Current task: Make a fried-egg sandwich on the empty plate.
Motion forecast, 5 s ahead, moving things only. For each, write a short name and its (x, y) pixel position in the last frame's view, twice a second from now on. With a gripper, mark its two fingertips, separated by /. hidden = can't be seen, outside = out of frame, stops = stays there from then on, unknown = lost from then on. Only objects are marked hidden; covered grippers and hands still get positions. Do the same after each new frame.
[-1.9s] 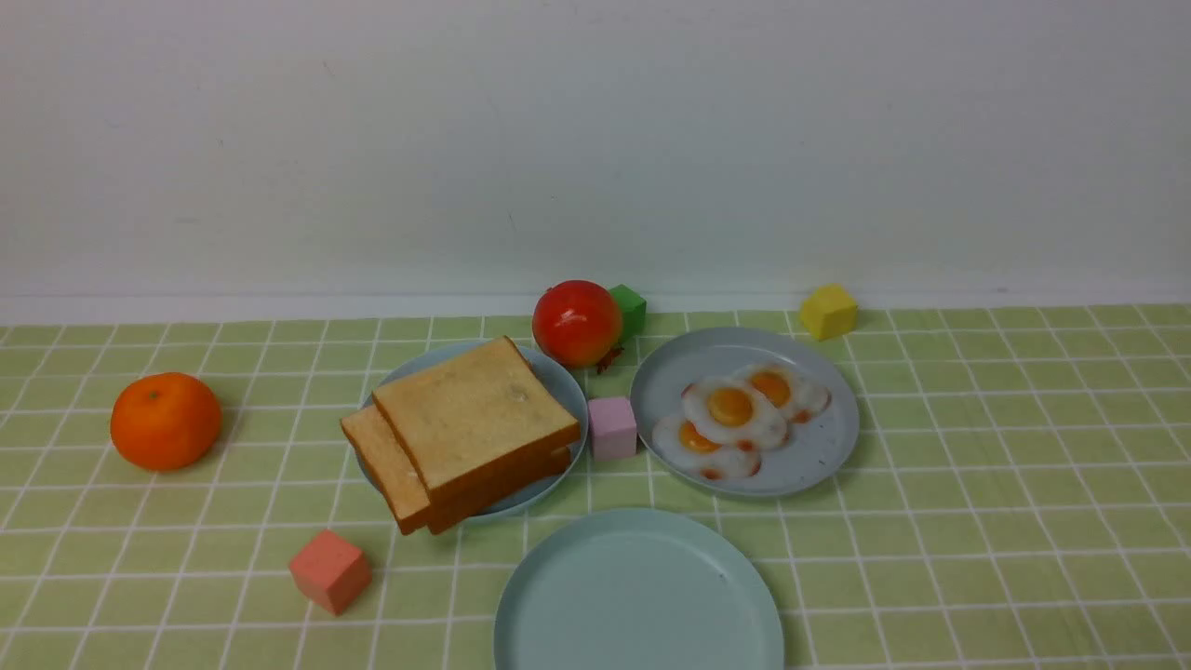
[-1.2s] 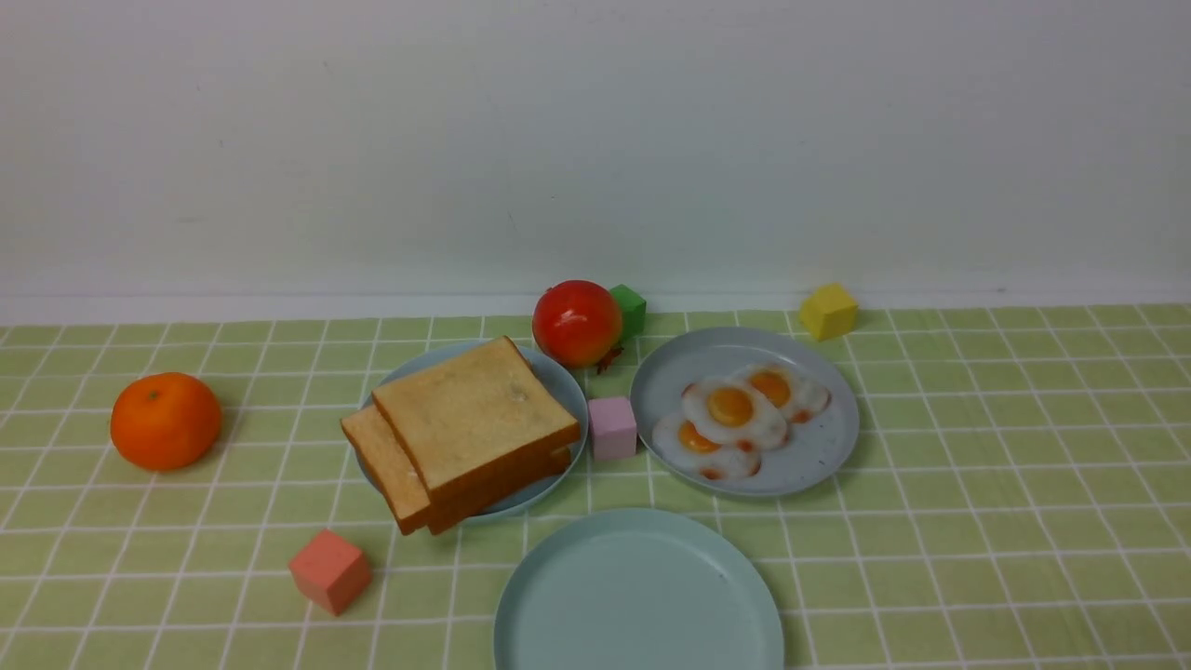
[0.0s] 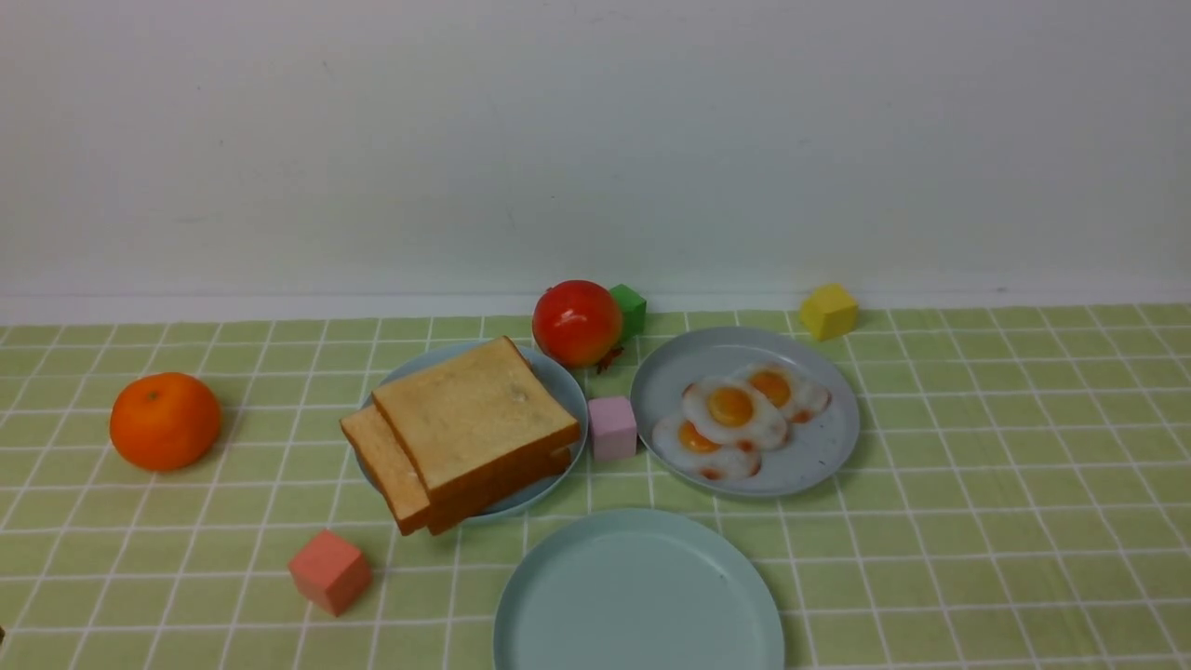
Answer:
toast slice: (474, 417) (474, 417) (474, 417) (474, 417) (474, 417) (477, 417) (499, 426) (564, 461) (626, 533) (658, 612) (651, 616)
robot's left gripper: outside outside outside (150, 402)/(184, 366) (334, 402)/(370, 368) (387, 437)/(427, 399) (412, 432)/(429, 415) (429, 382)/(430, 381) (565, 536)/(566, 535) (557, 604)/(582, 596) (524, 449)/(585, 446)
robot's right gripper: outside outside outside (1165, 323)/outside (1041, 386)/(1095, 371) (1045, 382)/(1101, 365) (1045, 383)/(1101, 366) (1046, 391)/(1102, 374) (1045, 379)/(1100, 361) (1044, 362)/(1100, 345) (930, 348)/(997, 344)

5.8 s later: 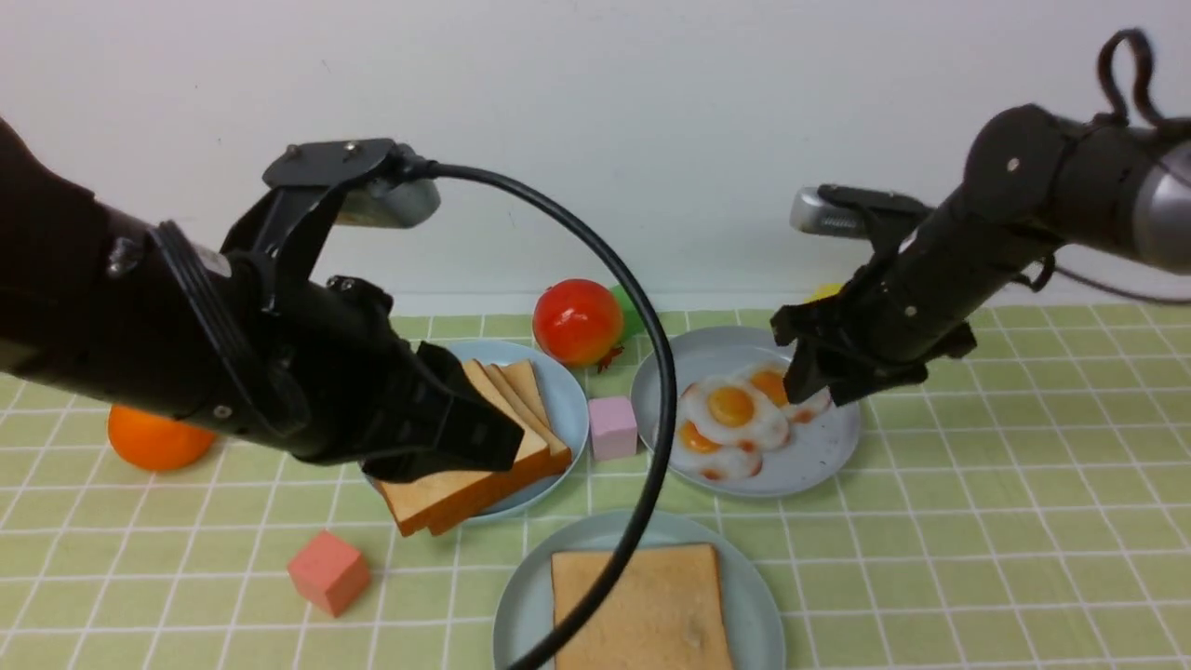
fried egg: (733, 411) (733, 411) (732, 411) (729, 414) (726, 428) (724, 441) (707, 471) (674, 532) (640, 593) (627, 618) (627, 618)
robot's left gripper: (484, 440)/(511, 449) (489, 427)/(517, 436) (483, 428)/(513, 438) (481, 430)/(511, 441) (476, 438)/(507, 450) (471, 438)/(503, 451) (376, 411)/(415, 423) (266, 475)/(311, 481) (309, 445)/(353, 441) (332, 483)/(366, 459) (359, 486)/(399, 454)
robot's right gripper: (792, 390)/(834, 392) (761, 412)/(800, 433) (755, 420)/(788, 443) (772, 429)/(792, 441) (792, 413)/(800, 417) (808, 362)/(817, 365) (758, 462)/(766, 464) (669, 579)/(680, 578) (702, 470)/(765, 453) (809, 478)/(874, 436) (812, 482)/(876, 436)

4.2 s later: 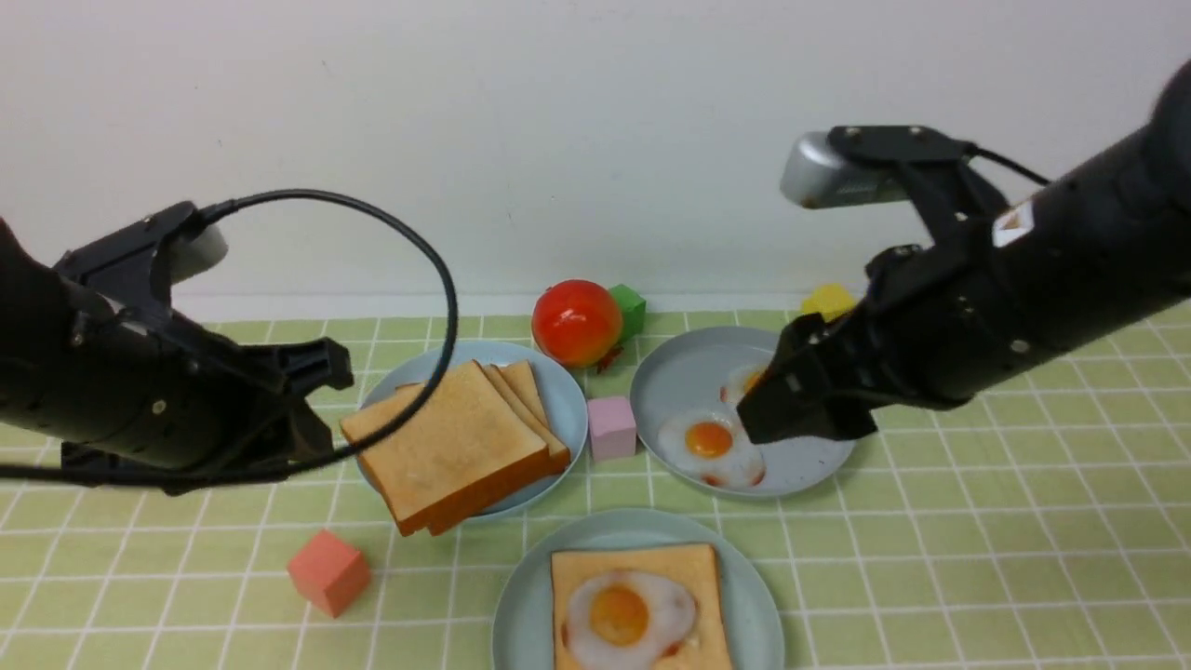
toast slice: (447, 445) (447, 445) (451, 441) (486, 459) (617, 558) (633, 601) stops
robot's left gripper: (287, 461)/(327, 445) (347, 501)/(390, 469) (375, 482)/(407, 457) (389, 424)/(394, 420) (543, 566)/(549, 563) (551, 612)/(567, 606) (489, 595)/(554, 573) (328, 647)/(385, 646) outside (31, 636)/(31, 636) outside
robot's right gripper: (752, 425)/(822, 400) (814, 474)/(878, 428) (813, 484)/(877, 439) (813, 481)/(876, 436) (823, 477)/(886, 430) (911, 451)/(911, 451) (1162, 516)/(1163, 516) outside outside outside outside

